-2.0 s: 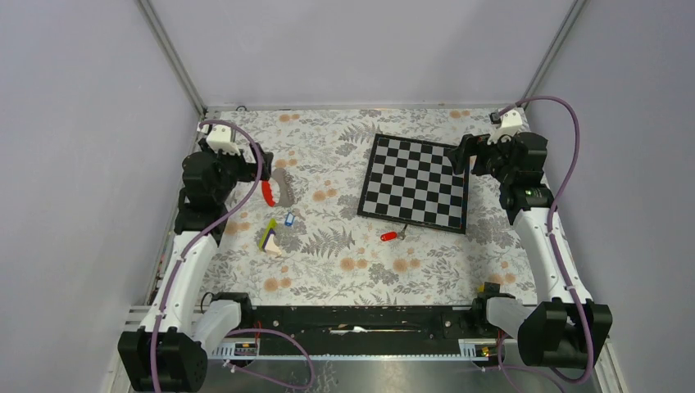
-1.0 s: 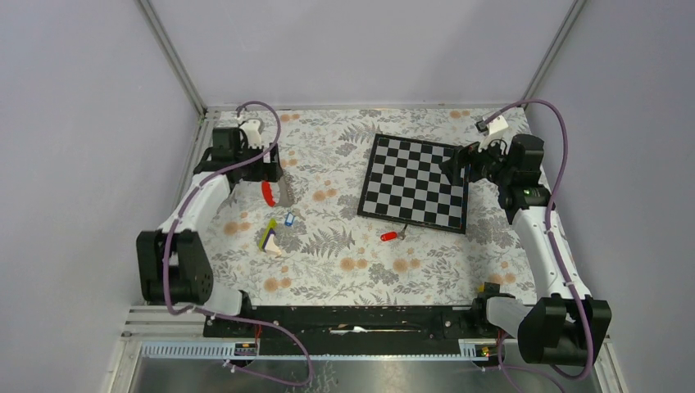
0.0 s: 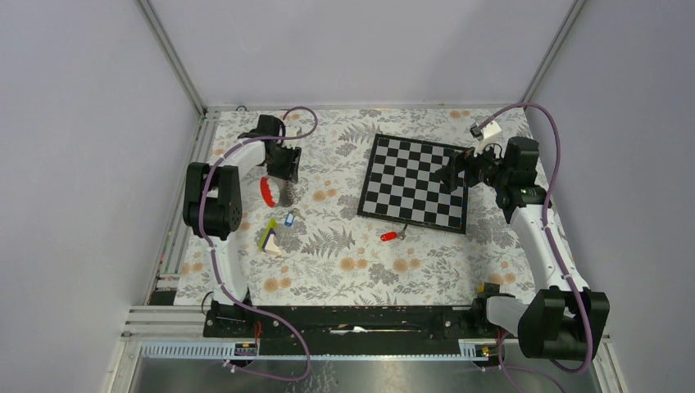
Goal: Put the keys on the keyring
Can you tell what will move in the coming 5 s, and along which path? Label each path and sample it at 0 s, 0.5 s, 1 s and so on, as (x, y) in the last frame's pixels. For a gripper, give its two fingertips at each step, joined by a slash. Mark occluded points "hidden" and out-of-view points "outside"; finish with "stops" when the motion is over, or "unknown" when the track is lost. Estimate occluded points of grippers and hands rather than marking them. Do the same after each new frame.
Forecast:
metal keyring holder with red handle: (277, 190) (276, 191) (276, 192) (276, 193) (276, 193) (276, 193) (280, 195) (293, 202) stops
key with blue tag: (291, 218) (291, 218) (292, 218) (293, 217) (293, 217) (293, 217) (294, 218) (299, 223) (301, 226) stops
robot's left gripper: (287, 178)/(296, 180) (286, 180)/(294, 182) (281, 177)/(293, 182) (288, 193)/(300, 198) (290, 197)/(301, 202) (290, 199)/(294, 201) (298, 201)/(302, 202) (315, 214)/(318, 216) (309, 209)/(317, 212) (311, 210)/(317, 215) (304, 210)/(308, 216)

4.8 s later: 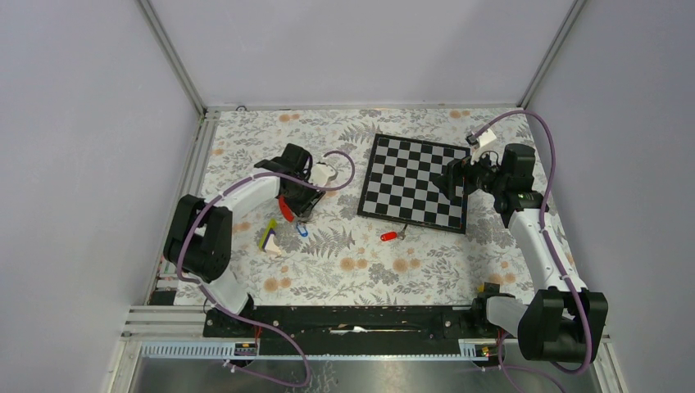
metal keyring holder with red handle: (295, 205) (296, 206) (297, 206) (297, 206) (297, 206) (298, 206) (297, 208) (297, 210) (301, 212) (322, 212) (337, 218)
key with blue tag: (302, 227) (303, 229) (304, 230) (304, 230) (303, 230) (304, 230) (305, 230) (307, 230) (312, 227) (334, 212) (337, 222)
robot's left gripper: (303, 210)/(309, 216) (305, 212)/(308, 216) (304, 221)/(305, 222) (301, 211)/(305, 215) (314, 209)/(318, 215) (313, 215)/(317, 221) (314, 216)/(315, 218) (314, 219)/(314, 219) (324, 212)/(324, 212) (332, 201)/(332, 201) (334, 201)/(334, 201)
robot's right gripper: (434, 180)/(456, 167) (434, 180)/(456, 167) (434, 181)/(456, 167) (434, 180)/(456, 167) (434, 181)/(456, 167) (434, 181)/(456, 167) (433, 182)/(456, 168) (433, 182)/(456, 168) (430, 181)/(451, 167) (398, 193)/(413, 175) (367, 202)/(373, 181)

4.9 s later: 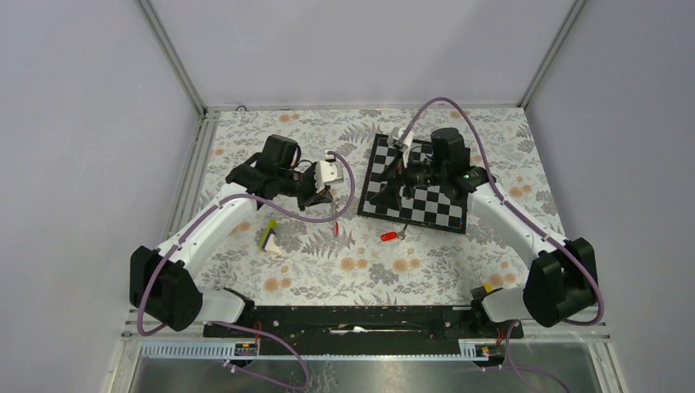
metal keyring holder with red handle: (336, 218) (346, 218) (349, 222) (349, 224) (349, 226) (347, 229) (349, 228) (352, 226) (354, 224) stops
key with blue tag: (336, 221) (348, 222) (351, 232) (351, 234) (351, 236) (350, 238) (351, 236) (353, 233) (353, 229) (357, 227) (361, 228)
robot's left gripper: (333, 200)/(333, 200) (342, 200)/(342, 200) (346, 202)/(346, 202) (346, 205)/(346, 205) (342, 205)/(342, 211) (344, 204)/(343, 215) (349, 207)/(348, 213) (351, 209)/(351, 209) (354, 203)/(354, 203) (358, 197)/(358, 197) (358, 198)/(358, 198)
robot's right gripper: (370, 201)/(377, 180) (355, 206)/(357, 194) (349, 208)/(349, 202) (348, 207)/(348, 207) (351, 208)/(351, 208) (352, 209)/(352, 209) (352, 208)/(352, 208) (351, 207)/(351, 207) (362, 202)/(363, 189) stops

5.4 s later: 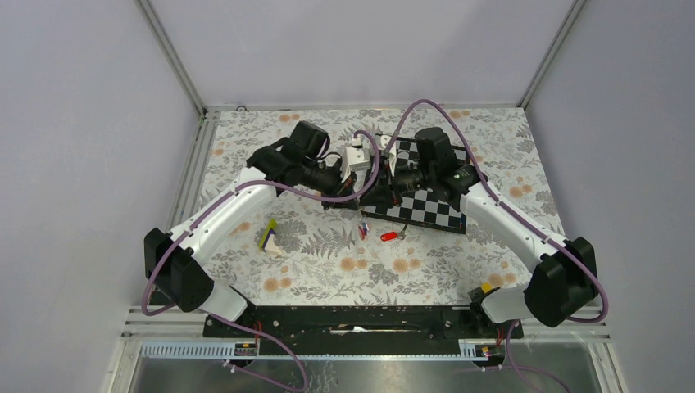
robot's left gripper: (360, 208)/(360, 208) (359, 209)/(359, 209) (348, 184)/(350, 199) (347, 181)/(350, 193) (351, 184)/(352, 192) (354, 189)/(354, 191) (357, 193)/(357, 193) (358, 201)/(358, 201) (359, 206)/(359, 206) stops
robot's right gripper: (360, 203)/(360, 200) (360, 206)/(360, 205) (355, 196)/(355, 196) (357, 189)/(357, 189) (356, 187)/(356, 187) (357, 188)/(357, 188) (357, 189)/(357, 189) (364, 199)/(365, 187) (367, 206)/(367, 194) (362, 211)/(363, 202) (361, 208)/(361, 208)

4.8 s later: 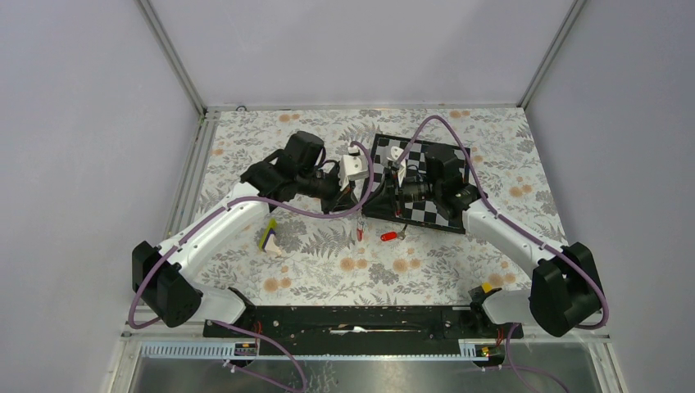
robot's left gripper: (360, 208)/(360, 208) (358, 200)/(359, 204) (355, 189)/(356, 196) (357, 191)/(357, 193) (357, 193)/(357, 193) (359, 202)/(359, 202) stops
robot's right gripper: (362, 209)/(362, 207) (360, 202)/(360, 202) (359, 194)/(359, 194) (359, 191)/(359, 191) (360, 194)/(360, 192) (365, 205)/(365, 198) (364, 207)/(365, 200) (363, 206)/(363, 203) stops

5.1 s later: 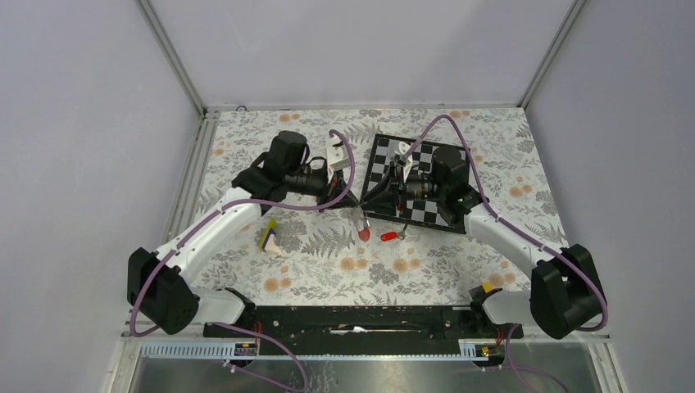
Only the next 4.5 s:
metal keyring holder with red handle: (364, 224) (350, 215) (343, 224) (343, 224) (343, 224) (344, 225) (344, 225) (343, 226) (350, 222) (359, 220)
key with blue tag: (366, 225) (351, 220) (344, 229) (349, 226) (349, 226) (347, 229) (346, 231) (345, 232) (350, 227) (359, 225)
key with red tag: (393, 235) (393, 235) (393, 235) (393, 235) (393, 235) (393, 235) (392, 234) (391, 229) (379, 215) (369, 212)
robot's left gripper: (359, 203)/(359, 204) (349, 198)/(349, 198) (341, 206)/(341, 206) (340, 207)/(340, 207) (341, 207)/(341, 207) (341, 208)/(341, 208) (341, 208)/(341, 208) (341, 208)/(341, 208) (348, 204)/(349, 204) (364, 206)/(364, 206)
robot's right gripper: (363, 206)/(363, 198) (386, 215)/(396, 191) (401, 246)/(409, 230) (400, 240)/(405, 229) (397, 240)/(401, 232) (396, 238)/(399, 234) (396, 235)/(396, 235) (396, 229)/(396, 229) (379, 207)/(379, 207) (368, 207)/(368, 207)

